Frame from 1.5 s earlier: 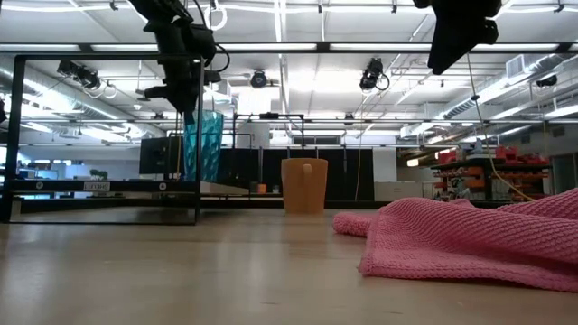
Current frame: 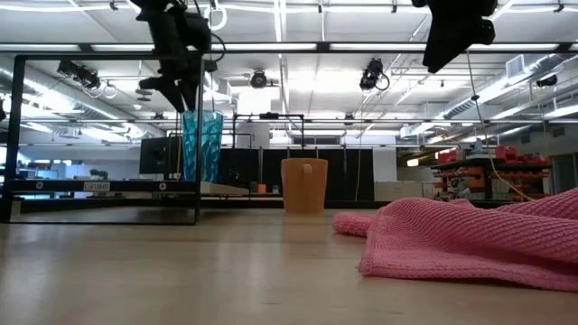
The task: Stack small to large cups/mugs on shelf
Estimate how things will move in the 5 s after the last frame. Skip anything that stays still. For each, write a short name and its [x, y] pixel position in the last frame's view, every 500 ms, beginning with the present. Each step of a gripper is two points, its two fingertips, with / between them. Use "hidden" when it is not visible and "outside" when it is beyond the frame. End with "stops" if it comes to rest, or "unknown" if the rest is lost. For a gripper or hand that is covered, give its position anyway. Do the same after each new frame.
orange mug: [304, 186] [304, 186] [304, 186] [304, 186] [299, 185] [286, 184] [281, 183] [280, 183] [280, 183] [275, 184] [275, 184]
robot's left gripper: [184, 115]/[193, 113] [183, 75]/[192, 70] [201, 42]/[208, 34] [205, 30]/[211, 22] [205, 23]/[211, 15] [208, 40]/[215, 33] [228, 82]/[235, 79] [243, 100]/[250, 97] [250, 100]/[255, 97] stops
robot's right gripper: [426, 68]/[431, 75] [363, 75]/[371, 83] [340, 122]/[342, 124] [325, 160]/[325, 160] [309, 167]/[309, 167] [296, 165]/[296, 165] [303, 139]/[303, 139] [317, 101]/[318, 101] [295, 171]/[295, 171] [295, 173]/[296, 173] [298, 146]/[299, 147]

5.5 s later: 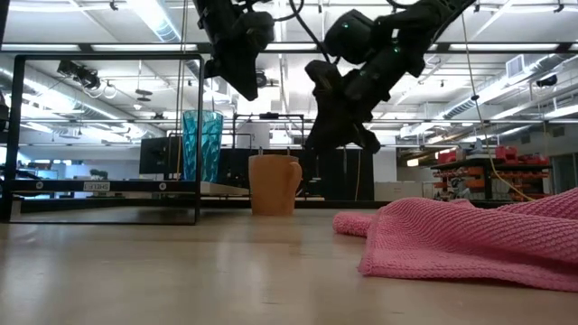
orange mug: [275, 184] [275, 184] [275, 184] [275, 184] [275, 184] [275, 184] [275, 184] [272, 184] [279, 169] [274, 128] [255, 100]
robot's left gripper: [251, 100]/[254, 98] [252, 100]/[255, 98] [252, 101]/[256, 99] [254, 126]/[258, 124] [250, 150]/[256, 149] [256, 155]/[263, 154] [253, 169]/[260, 168] [257, 169]/[259, 168] [259, 165]/[260, 164] [273, 103]/[274, 103] [234, 88]/[235, 88]
robot's right gripper: [306, 148]/[312, 155] [309, 148]/[314, 155] [307, 150]/[312, 157] [306, 150]/[311, 157] [305, 148]/[311, 156] [306, 149]/[311, 156] [306, 148]/[311, 156] [306, 140]/[312, 149] [329, 106]/[332, 116] [393, 13]/[393, 22] [417, 2]/[416, 11]

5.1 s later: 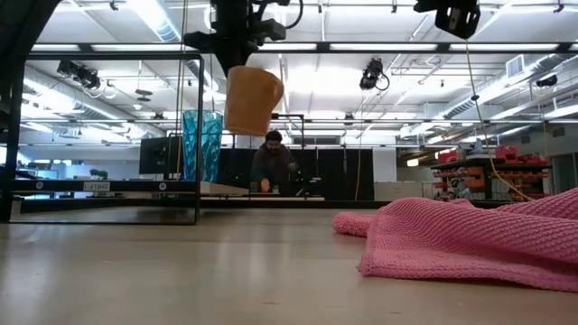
orange mug: [251, 100] [212, 93] [174, 86] [170, 107] [175, 128] [177, 139] [179, 150] stops
robot's left gripper: [232, 87]/[233, 87] [216, 62]/[217, 62] [149, 71]/[150, 71] [149, 89]/[150, 89] [151, 112]/[152, 112] [153, 122]/[154, 122] [158, 135]/[160, 135] [156, 136]/[160, 136] [155, 134]/[160, 134] [151, 107]/[159, 105] [154, 35]/[160, 28]
robot's right gripper: [419, 2]/[418, 11] outside/[425, 4] outside/[424, 4] outside/[421, 6] outside/[422, 6] outside/[423, 7] outside/[423, 7] outside/[423, 7] outside/[423, 7] outside/[423, 7] [430, 7]/[429, 15]

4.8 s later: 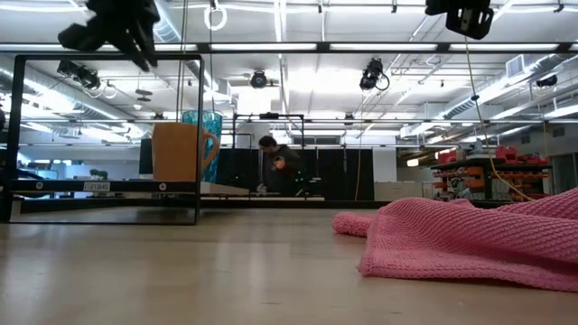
robot's left gripper: [148, 75]/[155, 71] outside outside outside outside outside outside outside outside outside outside

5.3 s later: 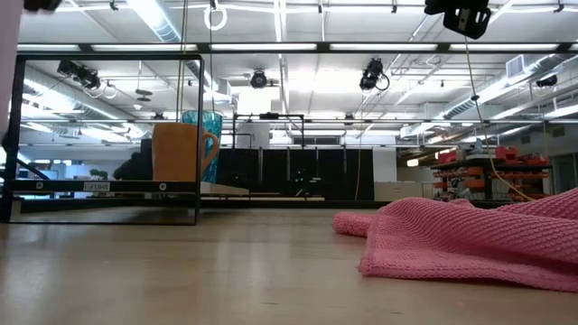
pink mug: [3, 59] hidden [196, 1] [154, 67] [159, 116] [154, 134] [149, 133] [150, 139] [144, 141] [142, 141] [151, 142]
robot's left gripper: outside outside outside [131, 54]/[132, 54] [137, 101]/[137, 101] [130, 115]/[131, 115] [123, 113]/[124, 113] [121, 126]/[122, 126] [111, 125]/[112, 125] [109, 126]/[113, 126] [122, 109]/[129, 109]

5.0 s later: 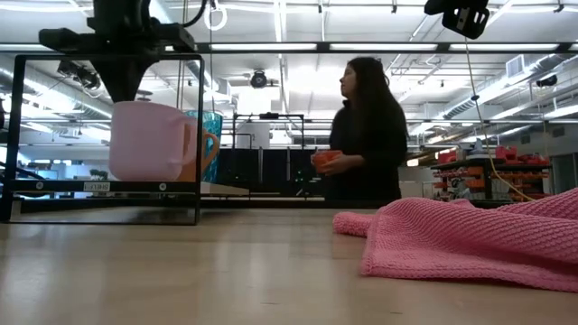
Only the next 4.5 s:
robot's left gripper: [122, 109]/[129, 109] [161, 77]/[166, 74] [190, 53]/[193, 51] [195, 50]/[197, 49] stops
robot's right gripper: [429, 13]/[429, 14] [421, 6]/[421, 7] [309, 41]/[309, 42] [246, 107]/[246, 107] [222, 127]/[222, 127] [213, 130]/[213, 130] [195, 106]/[195, 106] [195, 110]/[195, 110] [199, 119]/[199, 119] [201, 123]/[201, 123]

